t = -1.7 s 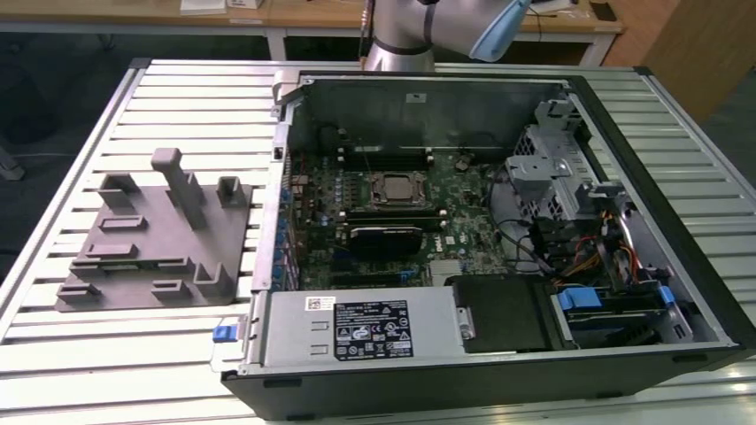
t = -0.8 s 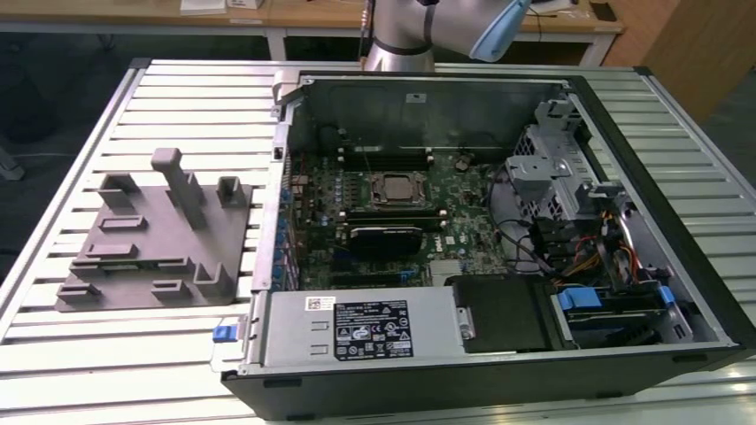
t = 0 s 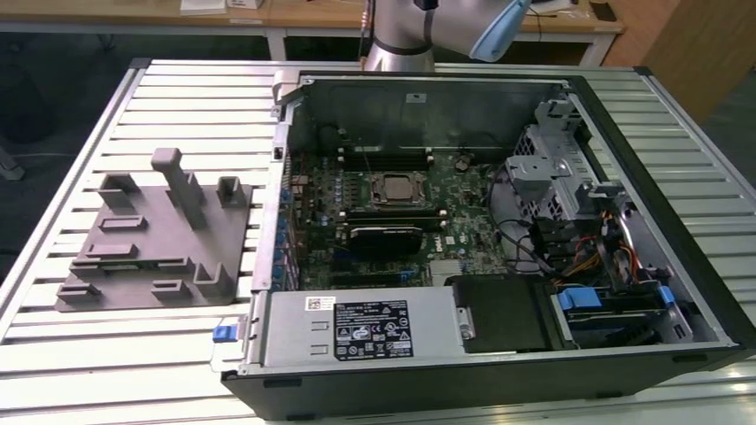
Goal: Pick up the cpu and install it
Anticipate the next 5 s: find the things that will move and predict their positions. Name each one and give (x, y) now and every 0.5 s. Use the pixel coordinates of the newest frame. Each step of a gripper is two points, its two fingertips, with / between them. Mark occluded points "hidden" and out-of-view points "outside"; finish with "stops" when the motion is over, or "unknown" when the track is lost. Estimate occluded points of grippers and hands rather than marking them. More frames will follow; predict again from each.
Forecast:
gripper: (424, 20)/(423, 20) (423, 24)/(423, 25) (423, 29)/(422, 29) (422, 35)/(421, 35) (421, 42)/(420, 42) (419, 49)/(419, 49) (418, 56)/(418, 57) (417, 63)/(417, 64) (417, 69)/(416, 70) (416, 74)/(416, 74) (415, 80)/(415, 80)

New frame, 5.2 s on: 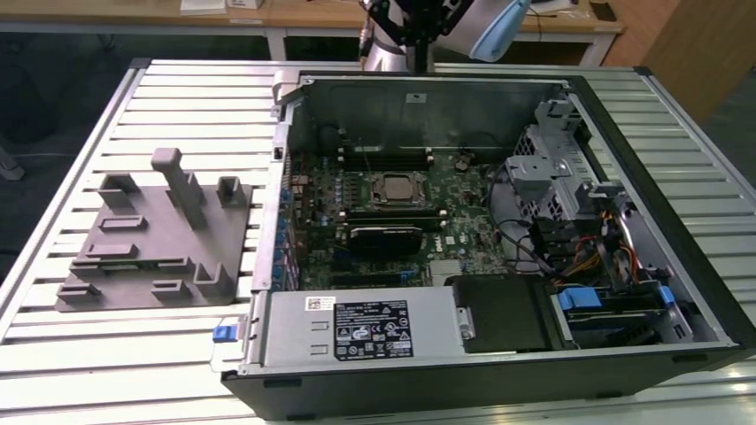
gripper: (415, 82)/(414, 82) (414, 88)/(414, 88) (413, 93)/(413, 93) (412, 98)/(412, 98) (412, 103)/(411, 103) (411, 107)/(411, 107) (411, 112)/(410, 112) (410, 116)/(409, 116) (409, 120)/(409, 120) (409, 124)/(408, 124) (408, 129)/(408, 129)

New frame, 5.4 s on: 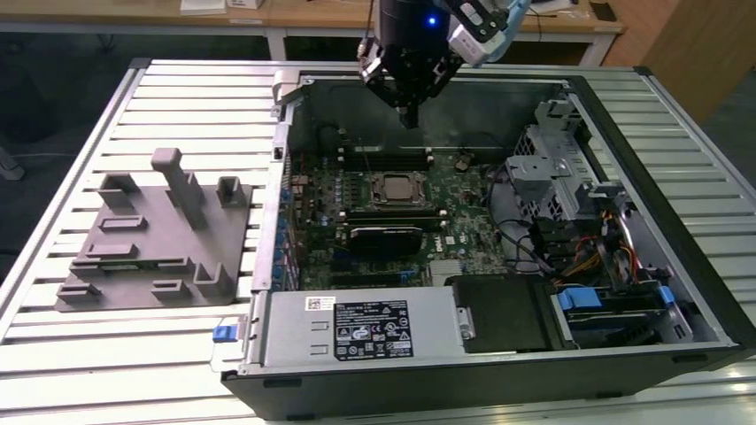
gripper: (407, 133)/(407, 133) (407, 137)/(406, 137) (406, 142)/(406, 142) (405, 146)/(405, 146) (405, 150)/(405, 150) (404, 153)/(404, 154) (404, 157)/(404, 157) (404, 160)/(403, 160) (403, 162)/(403, 162) stops

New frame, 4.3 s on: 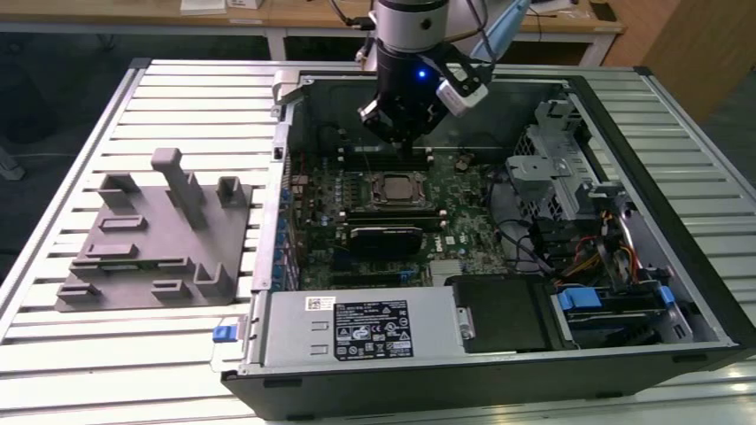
gripper: (403, 164)/(403, 164) (403, 167)/(402, 167) (402, 170)/(402, 170) (402, 173)/(402, 173) (402, 174)/(402, 174) (400, 175)/(400, 175) (399, 176)/(399, 176) stops

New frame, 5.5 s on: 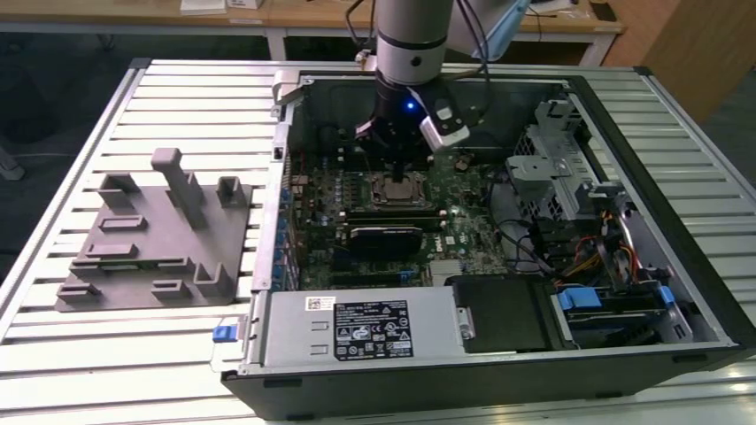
gripper: (396, 185)/(396, 185) (393, 187)/(393, 187) (391, 188)/(391, 188) (389, 190)/(389, 190) (388, 191)/(388, 191) (385, 191)/(384, 191) (384, 191)/(384, 191) stops

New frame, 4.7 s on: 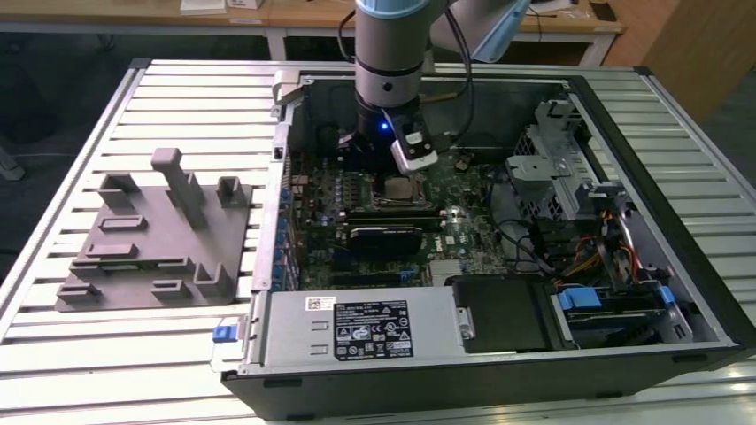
gripper: (379, 193)/(379, 193) (379, 194)/(379, 194) (379, 195)/(379, 195) (379, 195)/(379, 195) (379, 194)/(379, 194) (379, 193)/(379, 193) (380, 190)/(379, 190) (380, 189)/(379, 189) (384, 189)/(383, 189) (390, 188)/(389, 188) (396, 188)/(396, 188)

